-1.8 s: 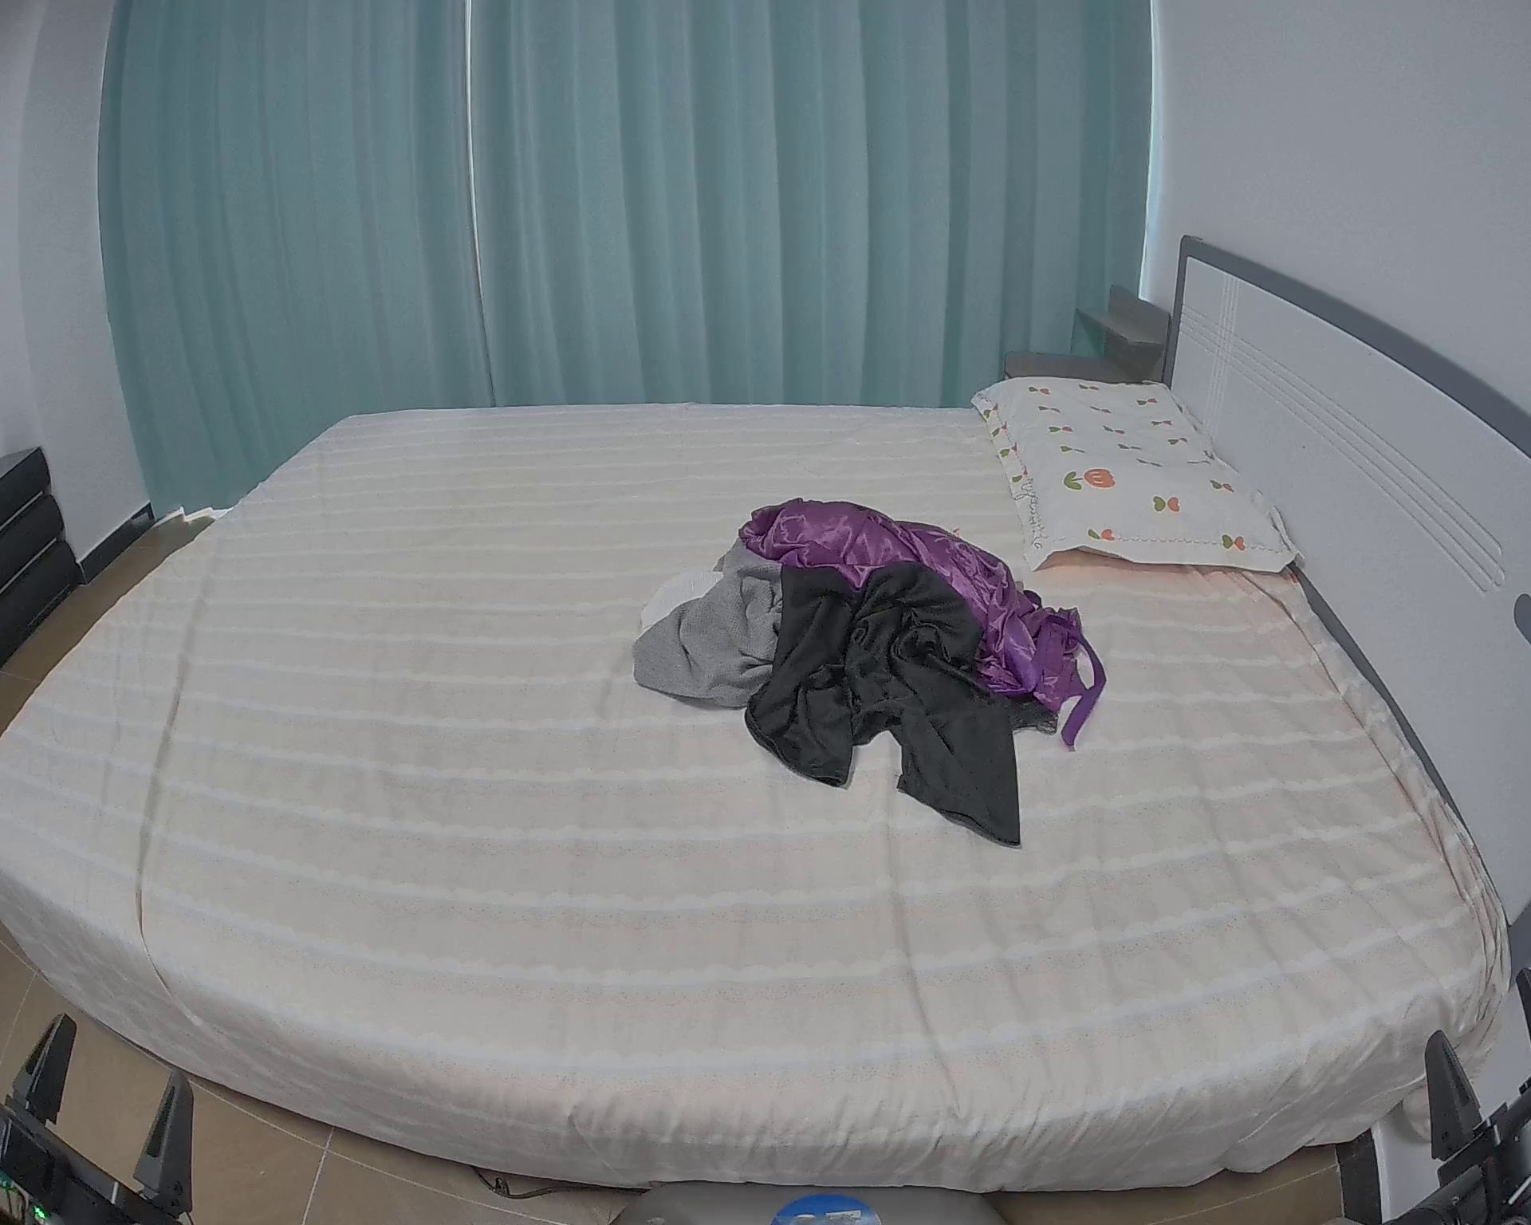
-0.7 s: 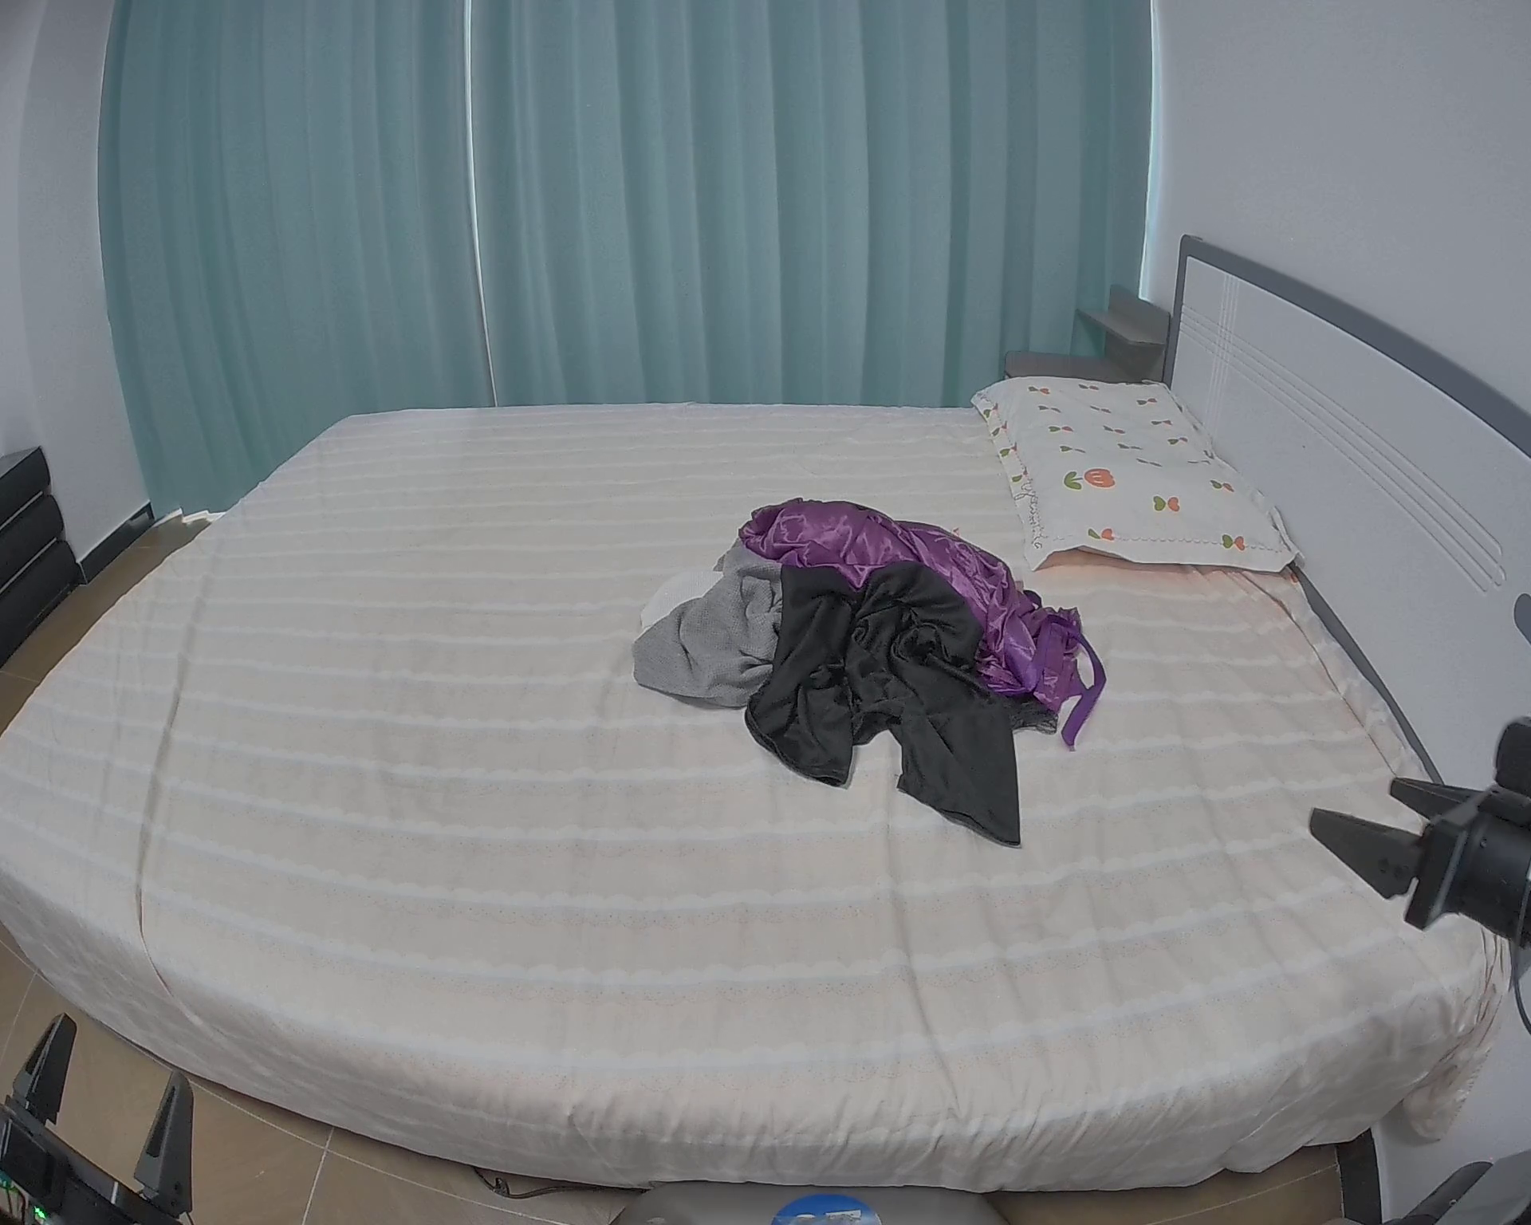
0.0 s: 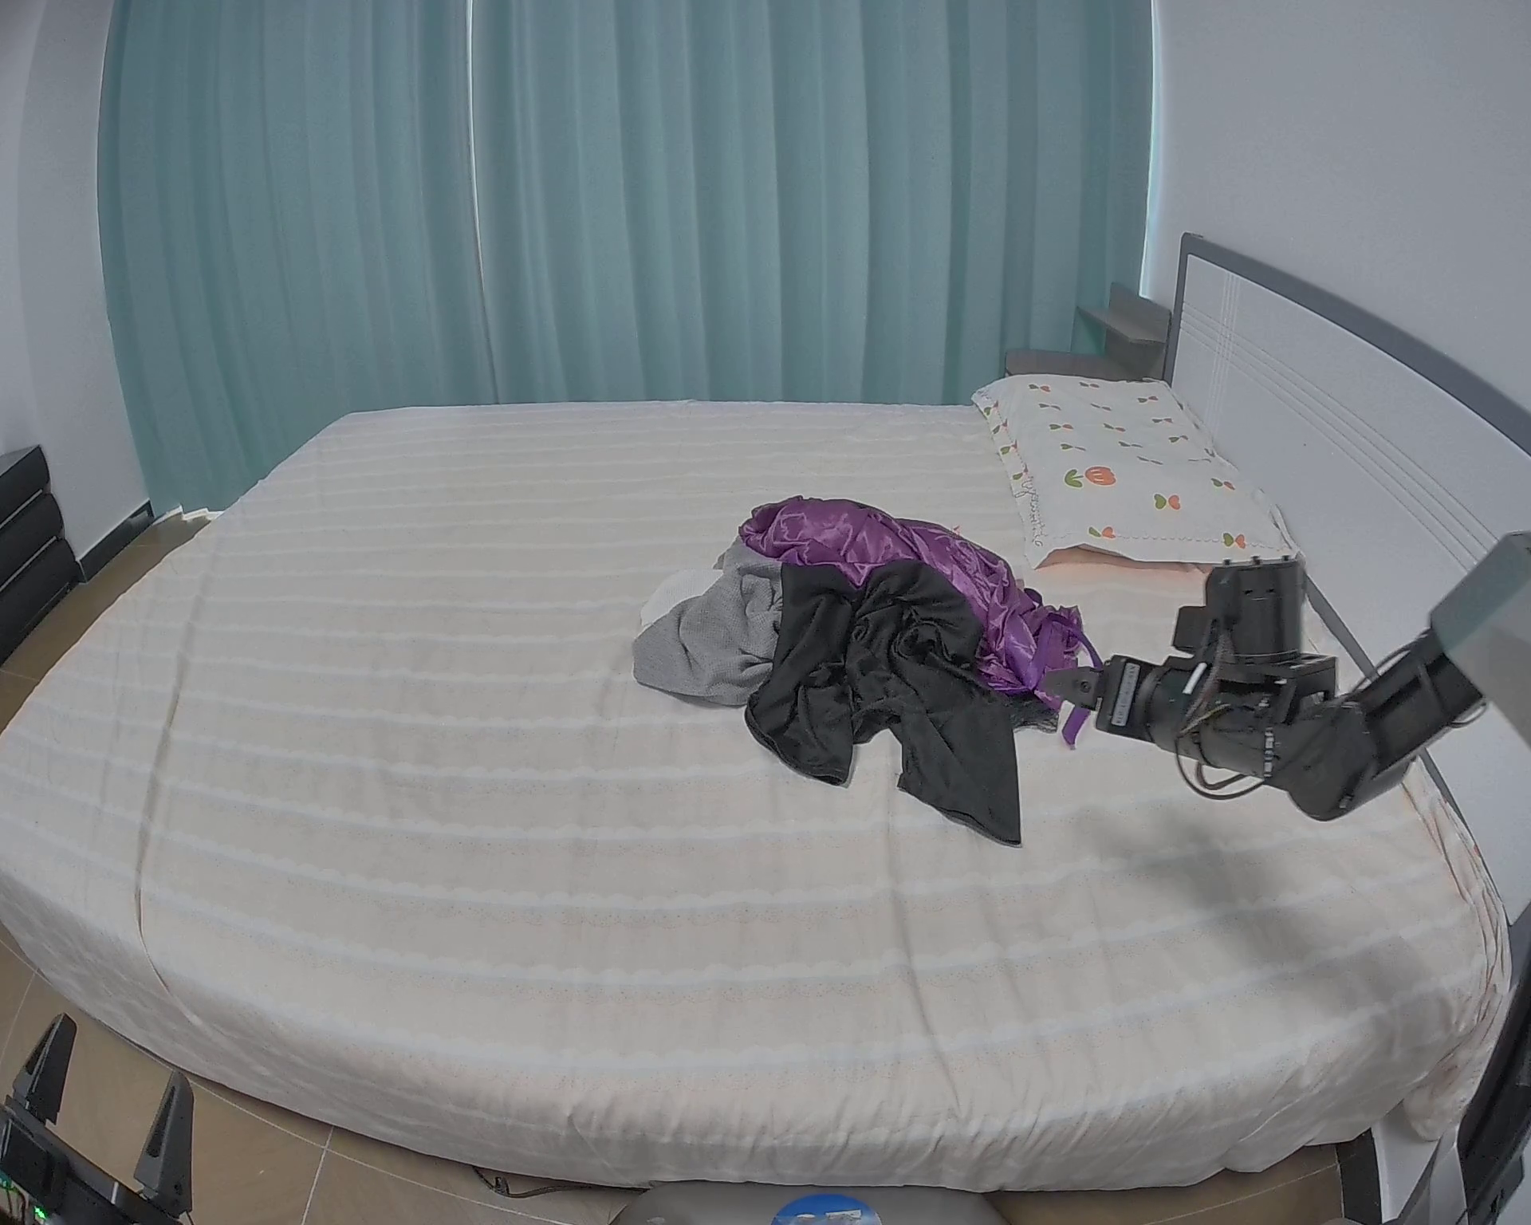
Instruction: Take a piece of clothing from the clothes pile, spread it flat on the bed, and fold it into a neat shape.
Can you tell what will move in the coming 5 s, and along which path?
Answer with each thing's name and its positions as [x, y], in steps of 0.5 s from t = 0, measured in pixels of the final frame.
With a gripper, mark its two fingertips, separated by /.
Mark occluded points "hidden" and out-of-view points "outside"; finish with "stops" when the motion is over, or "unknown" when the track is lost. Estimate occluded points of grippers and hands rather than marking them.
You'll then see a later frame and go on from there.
black shirt: [890, 684] [890, 684] [890, 684] [890, 684] [890, 684] [888, 682] [889, 697] [891, 712] [907, 741] [940, 758] [940, 793]
robot's left gripper: [70, 1019]/[178, 1075] [70, 1019]/[178, 1075] [70, 1019]/[178, 1075] [70, 1019]/[177, 1074] [70, 1019]/[178, 1075] [70, 1019]/[178, 1075] [70, 1019]/[178, 1075] [70, 1019]/[178, 1075] [70, 1019]/[178, 1075] [76, 1019]/[185, 1081] [20, 964]/[110, 1026]
robot's right gripper: [1053, 683]/[1143, 707] [975, 763]/[1054, 803] [963, 782]/[1037, 826] [947, 781]/[1021, 826] [937, 772]/[1008, 816] [968, 797]/[973, 800] [968, 799]/[972, 802] [992, 786]/[997, 789] [1019, 720]/[1023, 723] [1059, 618]/[1061, 622] [1076, 685]/[1078, 689]

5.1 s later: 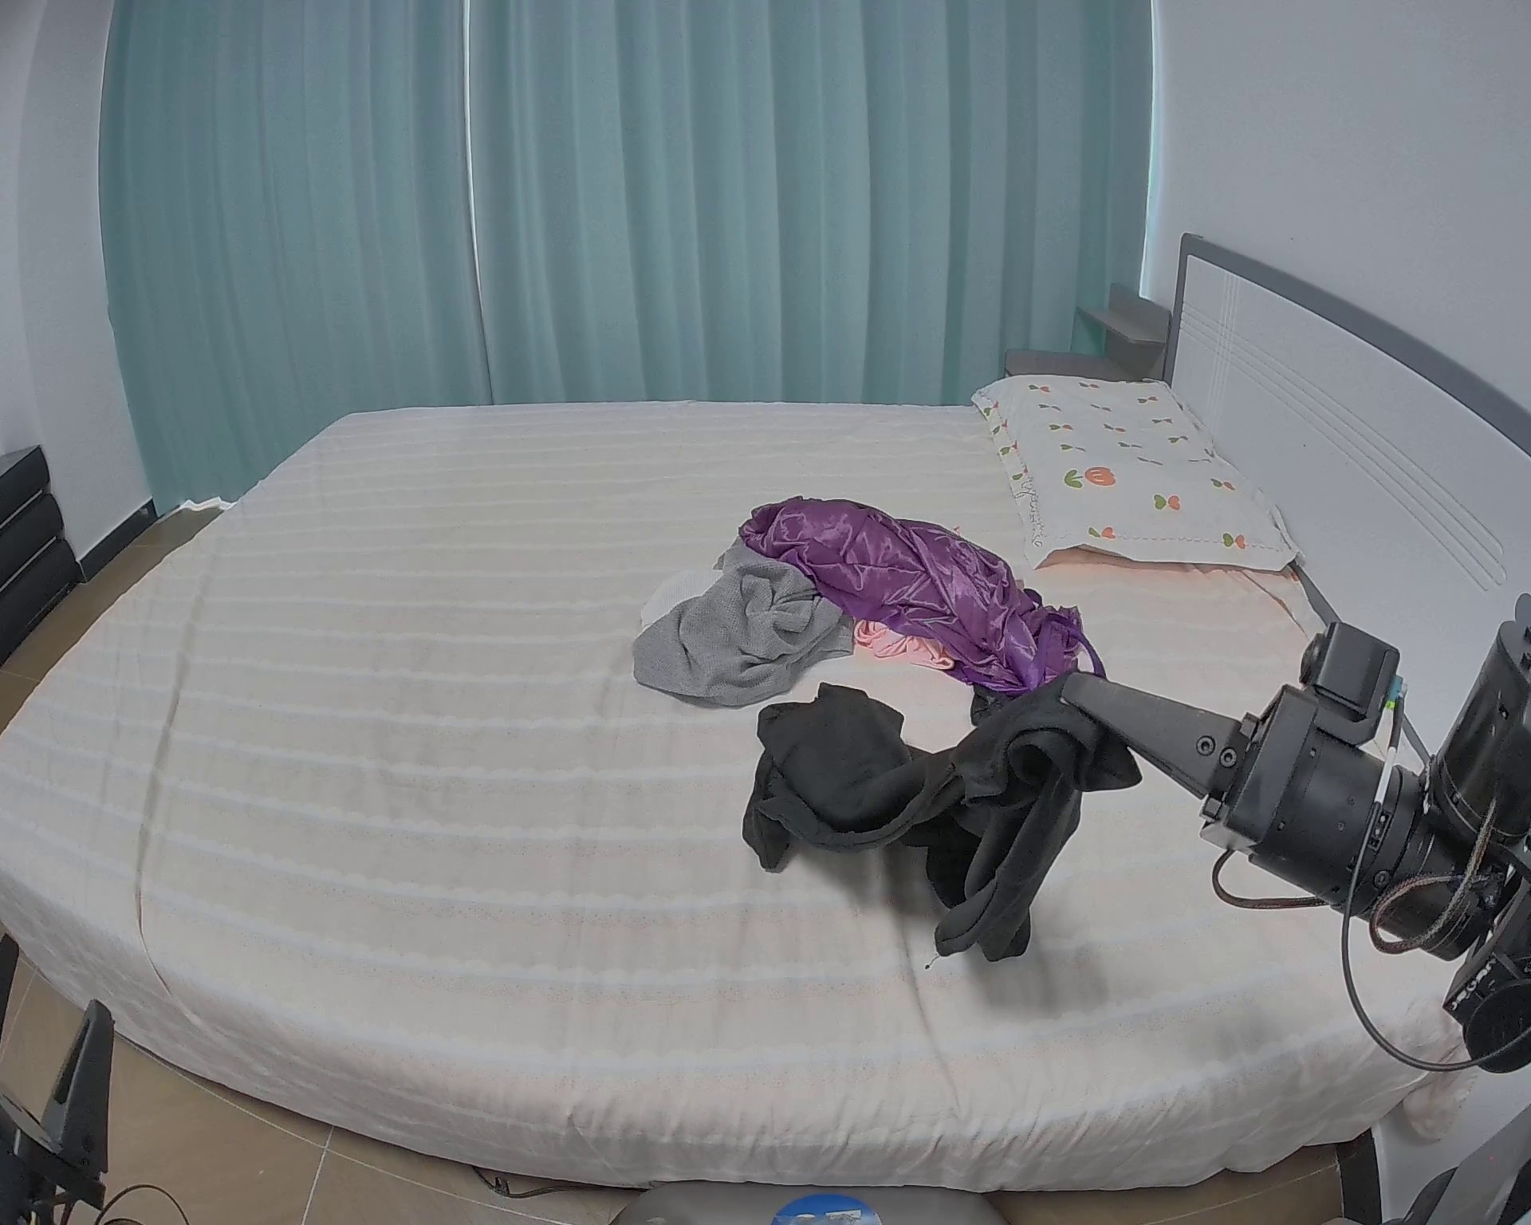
black shirt: [938, 802] [935, 802] [942, 773] [950, 744] [954, 747] [958, 751] [951, 725] [907, 750] [870, 851] [866, 857] [856, 835]
robot's left gripper: [12, 939]/[97, 1005] [195, 951]/[295, 1016] [403, 937]/[510, 989] [635, 899]/[749, 927] [750, 866]/[858, 885] [748, 885]/[755, 885] [616, 720]/[623, 718] [554, 699]/[561, 695] [568, 836]/[575, 833] [553, 862]/[560, 859] [553, 858]/[560, 855]
robot's right gripper: [1074, 689]/[1075, 693] [1068, 689]/[1069, 693] [1056, 643]/[1057, 647] [1067, 576]/[1067, 580] [1086, 541]/[1086, 545] [1108, 544]/[1109, 549] [1138, 442]/[1140, 447] [1104, 556]/[1107, 560] [1068, 738]/[1071, 741] stops

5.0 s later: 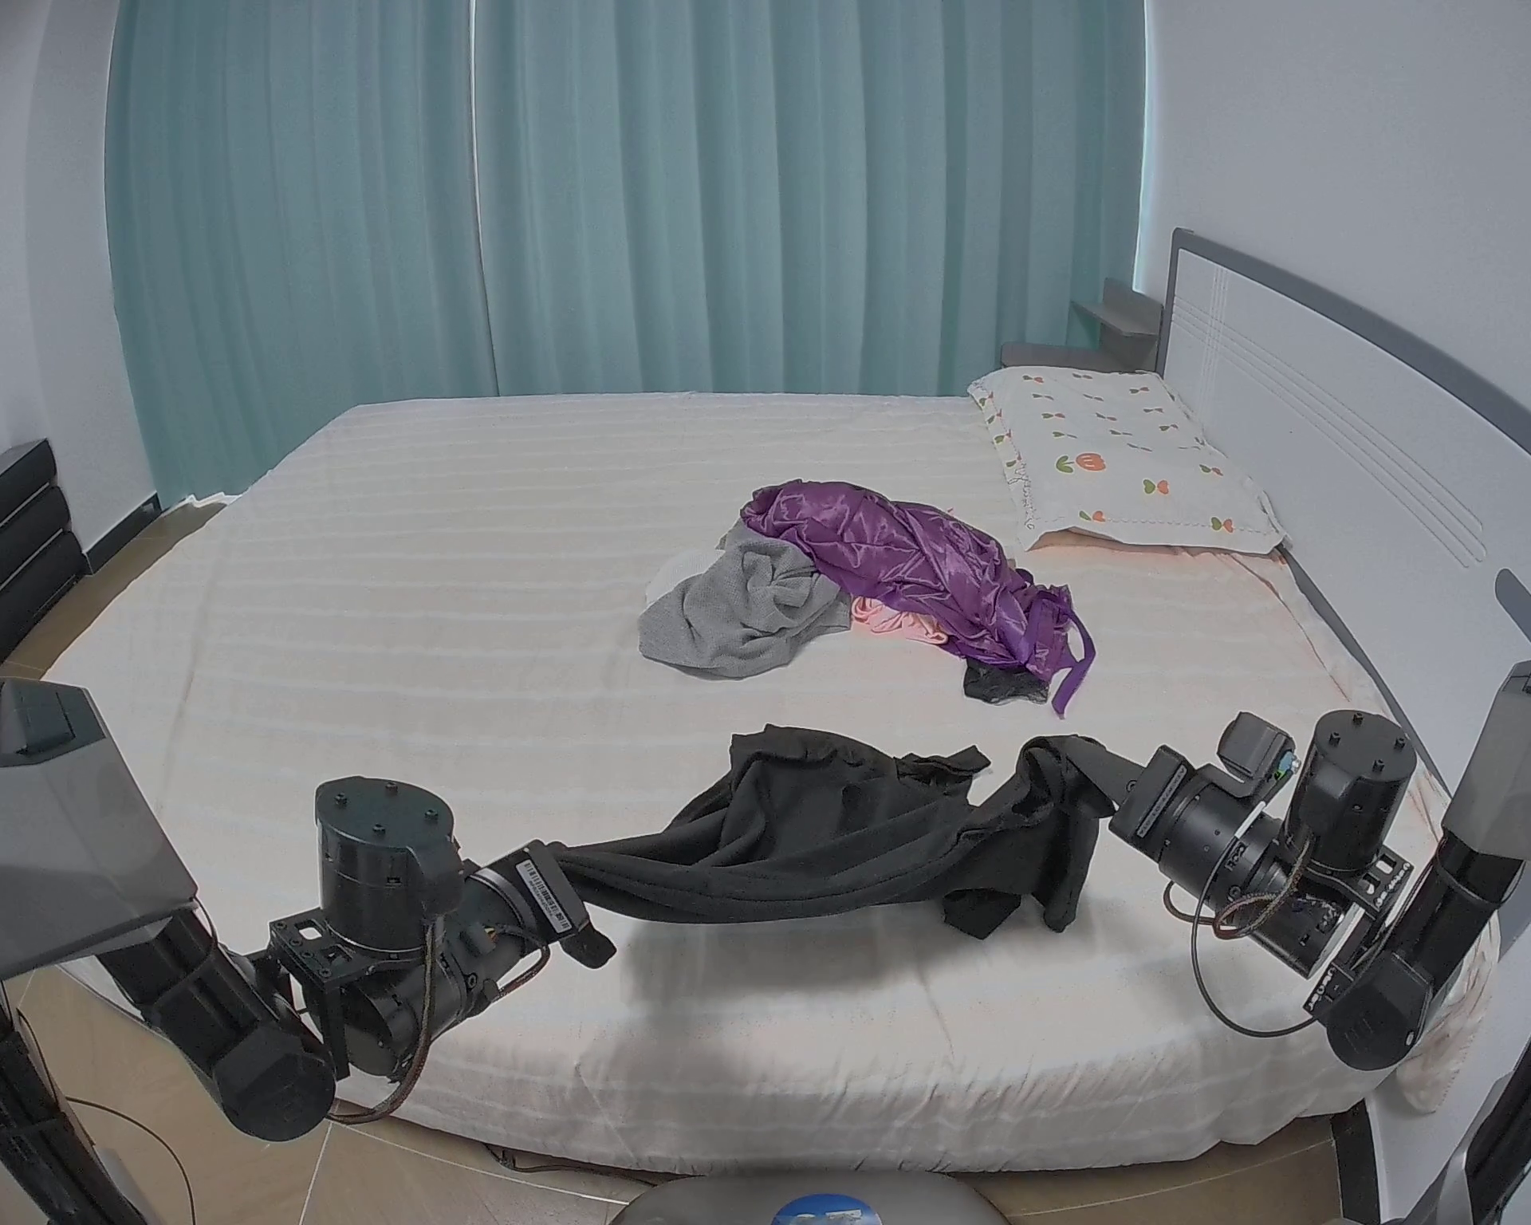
black shirt: [856, 835] [856, 828] [879, 836] [908, 846] [933, 851] [942, 855] [949, 858] [954, 862] [950, 839] [932, 771] [909, 707]
robot's left gripper: [553, 858]/[560, 855] [550, 840]/[556, 836] [550, 834]/[556, 830] [549, 832]/[555, 827] [549, 832]/[556, 827] [550, 832]/[556, 828] [548, 831]/[554, 827] [544, 824]/[551, 820] [540, 820]/[546, 816] [501, 750]/[508, 745] [472, 599]/[479, 594]
robot's right gripper: [1073, 748]/[1077, 751] [1081, 738]/[1084, 741] [1089, 721]/[1093, 725] [1095, 709]/[1099, 713] [1100, 702]/[1103, 706] [1100, 700]/[1103, 704] [1099, 700]/[1103, 704] [1102, 702]/[1106, 706] [1118, 701]/[1122, 704] [1209, 583]/[1211, 588] [1274, 377]/[1276, 384]

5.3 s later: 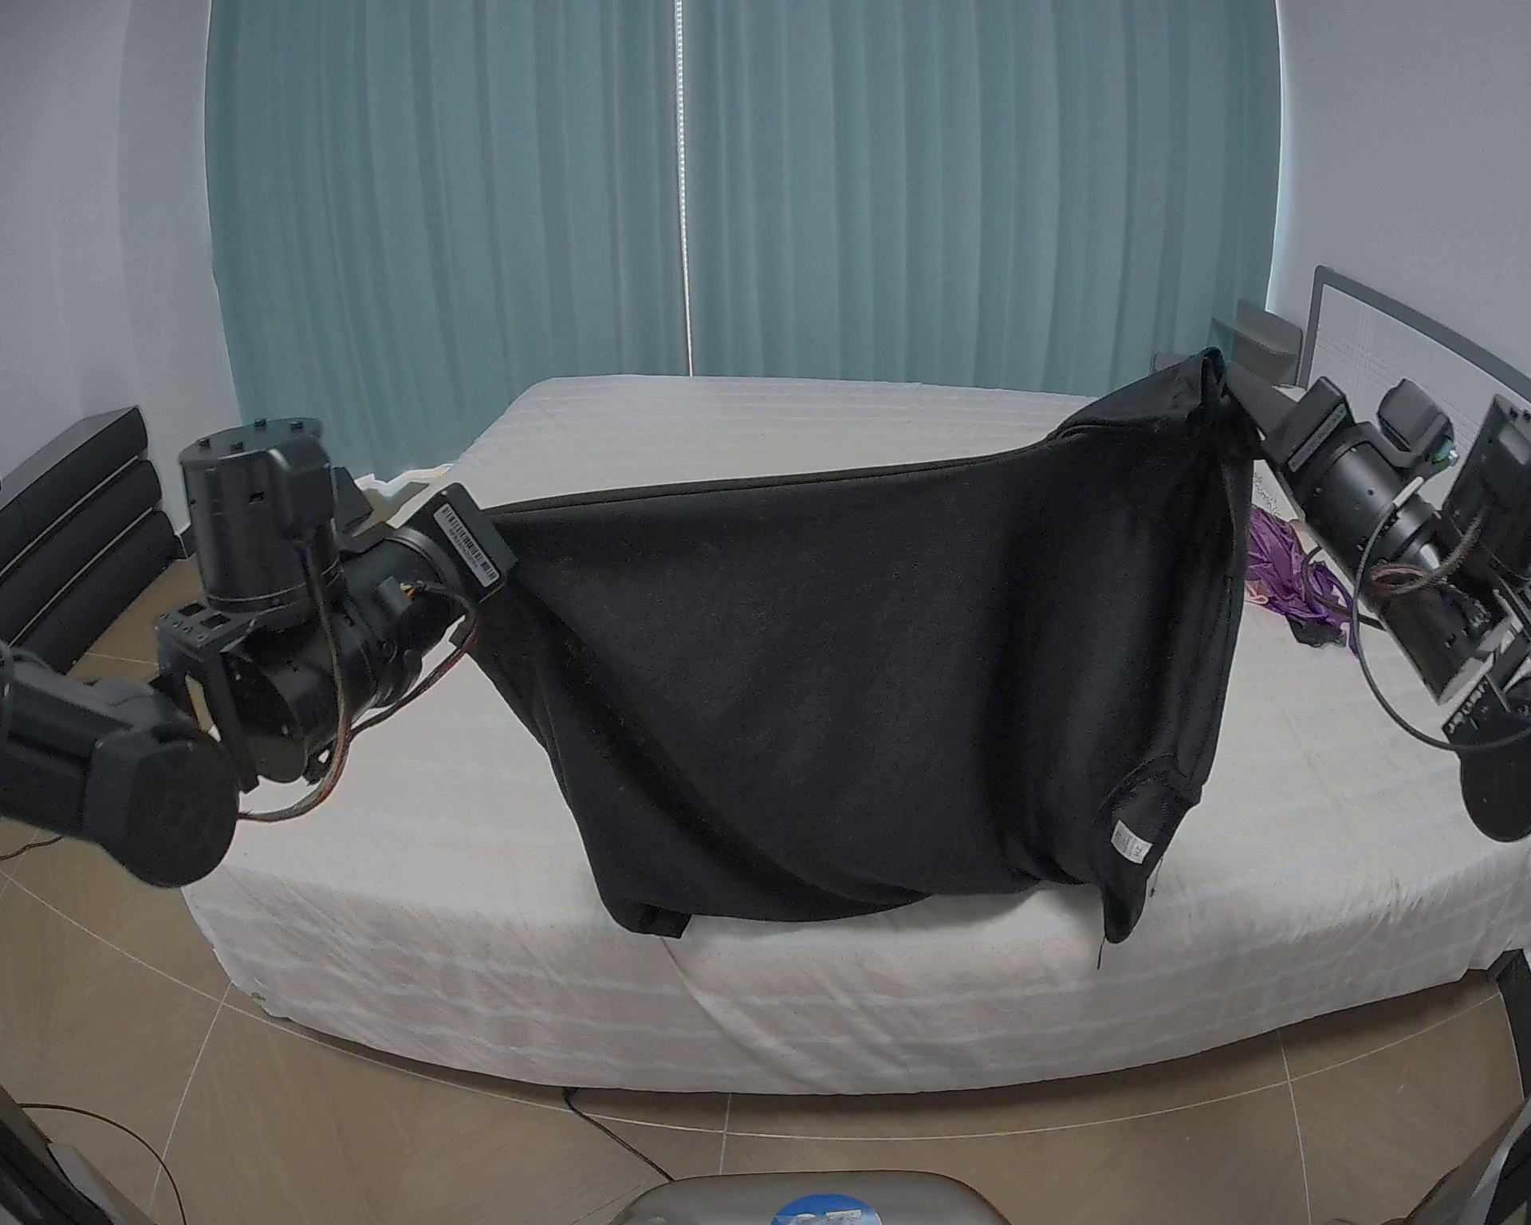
black shirt: [890, 672] [866, 732] [866, 838] [866, 903] [857, 918] [859, 926] [859, 926] [857, 908] [856, 896] [856, 895] [837, 897]
robot's left gripper: [480, 529]/[487, 523] [538, 554]/[545, 549] [595, 650]/[601, 647] [577, 749]/[661, 703] [549, 757]/[633, 708] [566, 779]/[636, 708] [500, 860]/[560, 778] [505, 917]/[561, 833] [523, 934]/[583, 853] [519, 938]/[581, 858] [530, 952]/[595, 875]
robot's right gripper: [1229, 378]/[1232, 384] [1158, 428]/[1162, 432] [1102, 547]/[1107, 551] [1049, 623]/[1111, 662] [1082, 639]/[1144, 693] [1077, 710]/[1133, 767] [1118, 781]/[1163, 851] [1145, 848]/[1185, 923] [1163, 849]/[1204, 923] [1192, 856]/[1237, 923] [1175, 874]/[1223, 939]

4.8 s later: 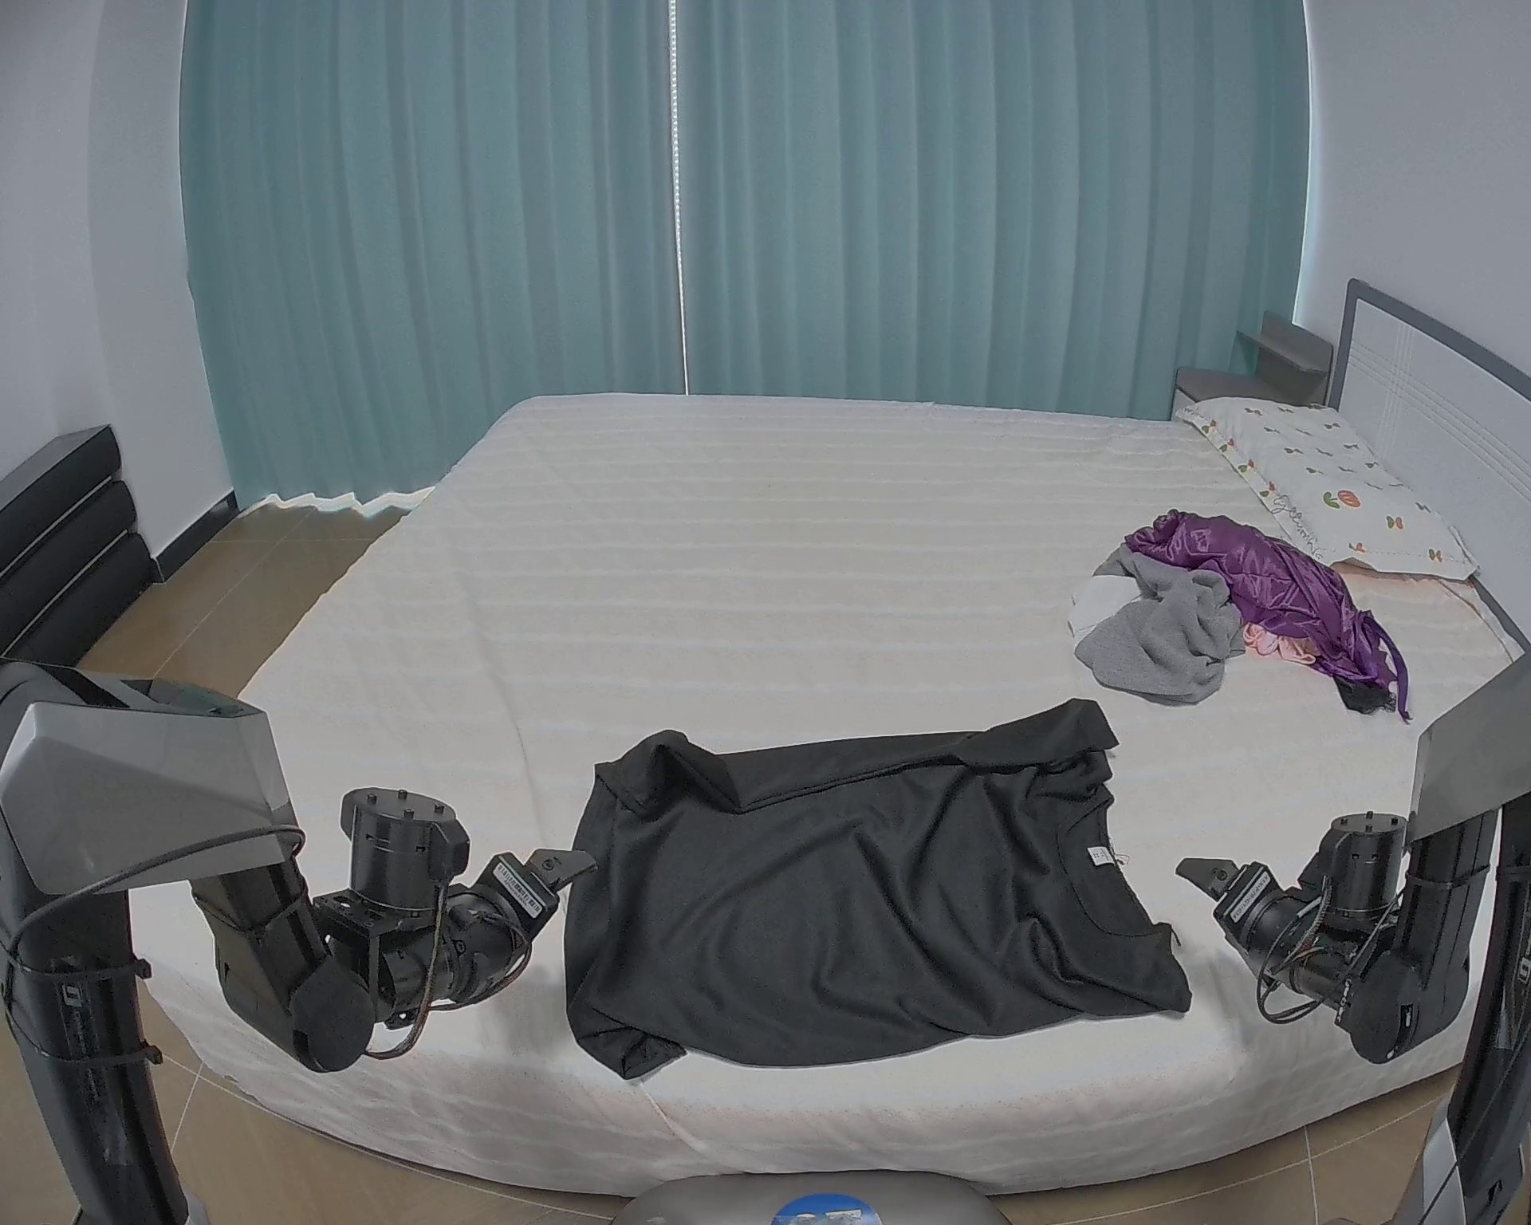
black shirt: [856, 895] [807, 900] [786, 908] [787, 906] [790, 896] [787, 881] stops
robot's left gripper: [525, 940]/[588, 861] [513, 967]/[581, 891] [491, 959]/[560, 885] [480, 952]/[547, 877] [481, 964]/[552, 893] stops
robot's right gripper: [1183, 869]/[1230, 934] [1162, 895]/[1214, 957] [1075, 937]/[1142, 978] [1076, 939]/[1080, 941] [1068, 808]/[1072, 810] [1059, 717]/[1063, 720] [1043, 728]/[1105, 769] [1070, 837]/[1131, 875] [1049, 922]/[1117, 954] [1019, 905]/[1089, 936] [1054, 917]/[1058, 919]

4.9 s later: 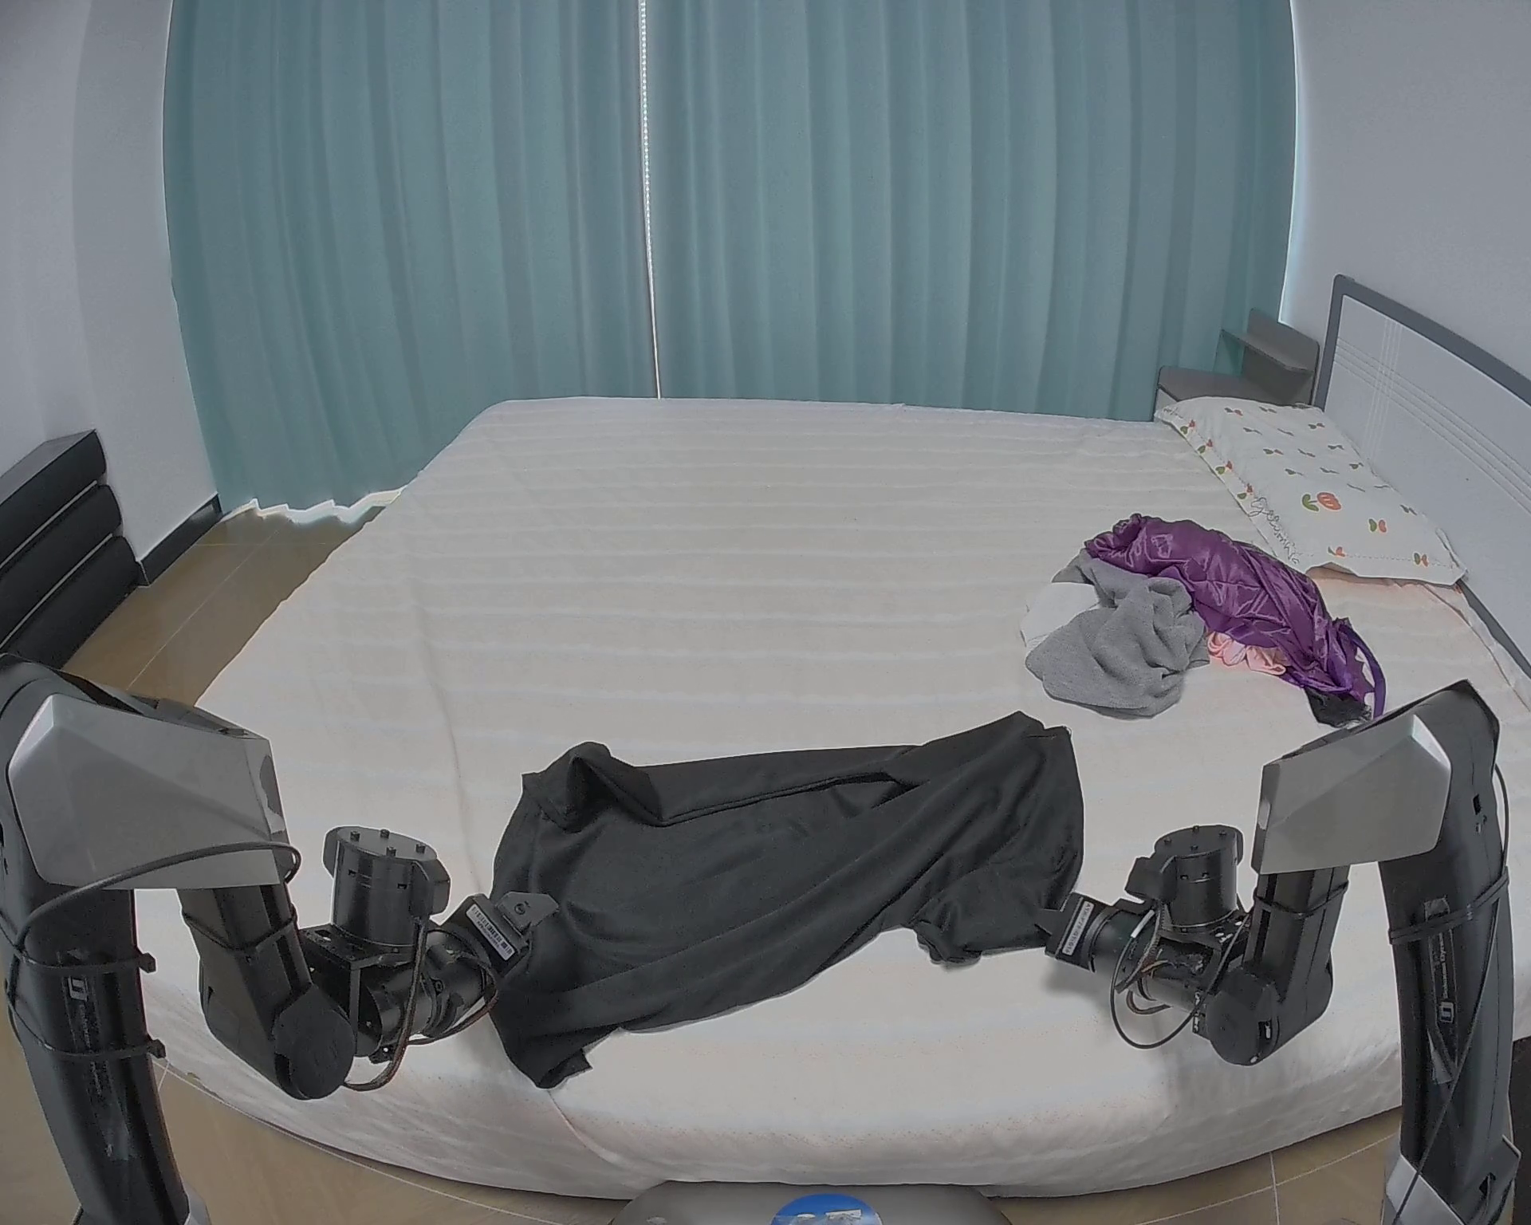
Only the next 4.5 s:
black shirt: [785, 881] [797, 889] [809, 897] stops
robot's left gripper: [478, 973]/[549, 903] [479, 974]/[550, 904] [476, 981]/[553, 919] [472, 1027]/[566, 988] [501, 1062]/[609, 1051] [445, 1034]/[553, 1031] [325, 938]/[425, 922] [429, 982]/[527, 959] [494, 1025]/[597, 1012] [533, 1019]/[539, 1019]
robot's right gripper: [1042, 915]/[1052, 918] [1089, 936]/[1092, 938] [1140, 956]/[1142, 958] [1147, 975]/[1149, 978] [1163, 944]/[1165, 946] [1175, 926]/[1177, 928] [1181, 925]/[1183, 928] [1179, 934]/[1182, 937] [1172, 946]/[1175, 948] [1171, 948]/[1173, 951]

